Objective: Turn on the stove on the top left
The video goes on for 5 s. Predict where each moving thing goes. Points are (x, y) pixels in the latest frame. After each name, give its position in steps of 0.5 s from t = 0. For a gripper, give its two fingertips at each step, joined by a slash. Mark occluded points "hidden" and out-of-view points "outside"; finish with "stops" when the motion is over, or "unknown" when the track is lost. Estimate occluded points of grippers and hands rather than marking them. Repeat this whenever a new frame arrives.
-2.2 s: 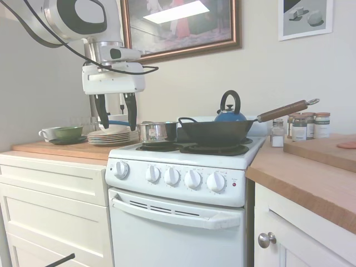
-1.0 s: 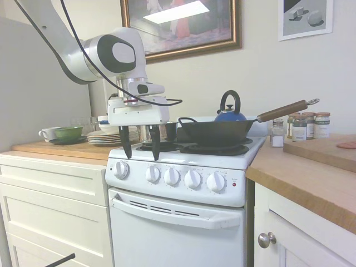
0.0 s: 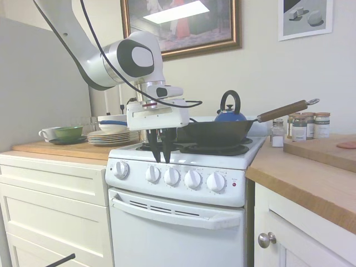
gripper: (166, 160)/(160, 160) (169, 162)/(169, 162) (176, 166)/(176, 166) (177, 170)/(177, 170) (177, 169)/(177, 169) (178, 170)/(178, 170) (172, 170)/(172, 170) (169, 170)/(169, 170) (166, 169)/(166, 169) (161, 168)/(161, 168) (161, 168)/(161, 168)

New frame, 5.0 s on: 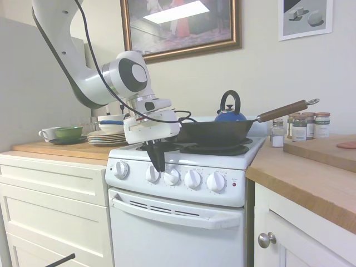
gripper: (161, 168)/(161, 168) (163, 169)/(163, 169) (164, 168)/(164, 168) (165, 168)/(165, 168) (165, 168)/(165, 168) (166, 169)/(166, 169) (165, 165)/(165, 165) (162, 170)/(162, 170) (162, 176)/(162, 176) (162, 184)/(162, 184) (162, 179)/(162, 179)

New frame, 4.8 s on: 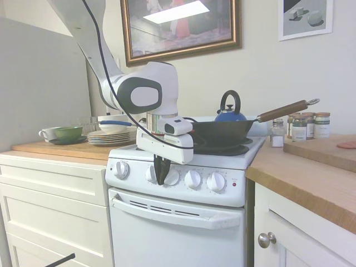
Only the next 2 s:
gripper: (162, 183)/(162, 183) (161, 169)/(161, 169) (150, 159)/(150, 159) (147, 155)/(141, 154) (146, 156)/(132, 153)

